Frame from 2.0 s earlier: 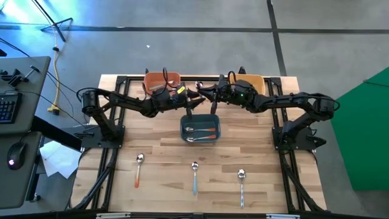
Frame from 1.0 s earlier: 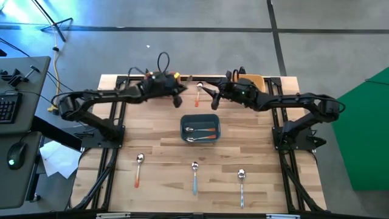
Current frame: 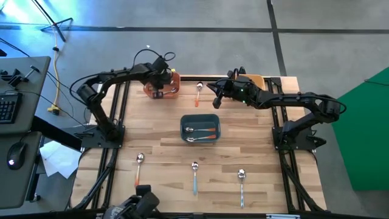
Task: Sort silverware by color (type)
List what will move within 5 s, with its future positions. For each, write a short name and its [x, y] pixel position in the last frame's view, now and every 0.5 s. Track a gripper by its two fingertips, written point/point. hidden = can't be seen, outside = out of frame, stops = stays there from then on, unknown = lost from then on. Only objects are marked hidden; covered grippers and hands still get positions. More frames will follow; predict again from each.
robot's left gripper: [161, 85]/[161, 85] [162, 82]/[163, 85] [165, 76]/[166, 78] [166, 82]/[166, 83] stops
robot's right gripper: [207, 85]/[208, 84] [208, 86]/[208, 86] [208, 84]/[210, 82] [202, 83]/[205, 81] [196, 86]/[200, 84] [200, 90]/[206, 89] [198, 89]/[204, 88] [197, 91]/[203, 90] [204, 89]/[208, 88] [198, 89]/[203, 87] [200, 92]/[204, 91]

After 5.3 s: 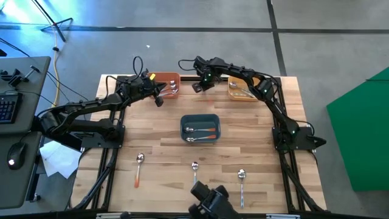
robot's left gripper: [166, 83]/[166, 84] [166, 83]/[166, 84] [165, 83]/[166, 84] [166, 83]/[166, 83] [166, 82]/[166, 83] [166, 83]/[166, 83] [171, 89]/[171, 90] [171, 102]/[171, 102] [158, 126]/[158, 126] [145, 150]/[145, 150] [143, 164]/[149, 165]
robot's right gripper: [205, 91]/[205, 90] [203, 85]/[203, 85] [198, 122]/[198, 122] [198, 125]/[198, 125] [197, 125]/[197, 121] [206, 112]/[206, 111] [221, 96]/[221, 96] [224, 97]/[224, 97] [225, 97]/[225, 97] [225, 98]/[225, 98] [225, 104]/[225, 104]

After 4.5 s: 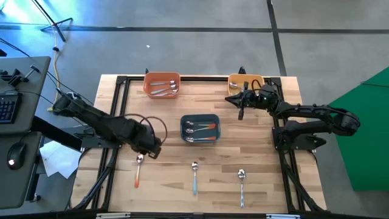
orange-handled spoon: [139, 170] [139, 170] [139, 170] [139, 169] [150, 149] [166, 136] [182, 128] [198, 119] [199, 126] [198, 130] [198, 130]
robot's left gripper: [145, 150]/[145, 150] [143, 164]/[149, 165] [138, 165]/[143, 166] [138, 163]/[140, 163] [152, 147]/[152, 147] [174, 114]/[174, 114] [199, 113]/[199, 113] [202, 117]/[202, 117] [203, 126]/[203, 126] [203, 122]/[203, 124] [196, 122]/[197, 127]
robot's right gripper: [225, 98]/[225, 98] [225, 104]/[225, 104] stops

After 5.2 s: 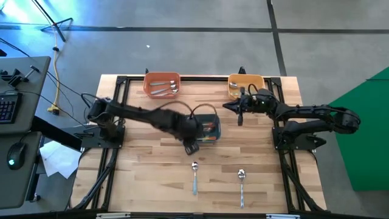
light blue-handled spoon: [195, 178] [195, 178] [195, 178] [191, 176] [183, 172] hidden hidden hidden hidden [164, 86] [164, 88]
robot's left gripper: [190, 135]/[192, 139] [188, 157]/[192, 159] [190, 170]/[197, 172] [190, 169]/[195, 171] [185, 168]/[186, 168] [171, 144]/[171, 144] [163, 91]/[163, 91] [165, 72]/[165, 72] [164, 82]/[164, 82] [163, 82]/[163, 83] [168, 82]/[168, 84]

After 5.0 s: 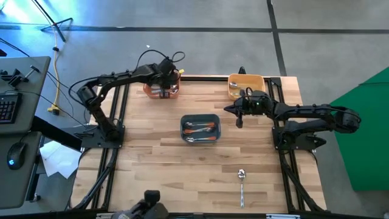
all-silver spoon: [242, 188] [242, 188] [242, 188] [242, 188] [242, 188] [241, 185] [238, 163] [240, 111] [245, 93] [247, 88] [246, 89]
robot's left gripper: [168, 82]/[168, 84] [178, 89]/[178, 89] [176, 105]/[176, 105] [171, 106]/[171, 106] [171, 107]/[171, 107] [171, 107]/[171, 107] [171, 107]/[171, 107] [170, 104]/[170, 104] stops
robot's right gripper: [224, 109]/[224, 109] [230, 119]/[230, 119] [238, 148]/[238, 148] [238, 184]/[243, 183] [240, 179]/[246, 179] [240, 176]/[244, 176] [234, 162]/[235, 162] [241, 101]/[241, 101] [243, 83]/[243, 83] [242, 88]/[242, 87] [241, 81]/[241, 80]

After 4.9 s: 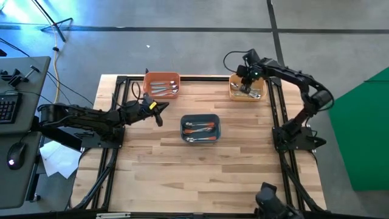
robot's left gripper: [169, 103]/[169, 103] [171, 101]/[171, 101] [168, 101]/[168, 101] [164, 103]/[164, 103] [157, 103]/[157, 103] [151, 104]/[151, 104] [153, 112]/[153, 112] stops
robot's right gripper: [242, 83]/[242, 80] [226, 86]/[226, 86] [228, 101]/[228, 101] [237, 109]/[237, 109] [242, 109]/[242, 109] [244, 110]/[244, 110] stops

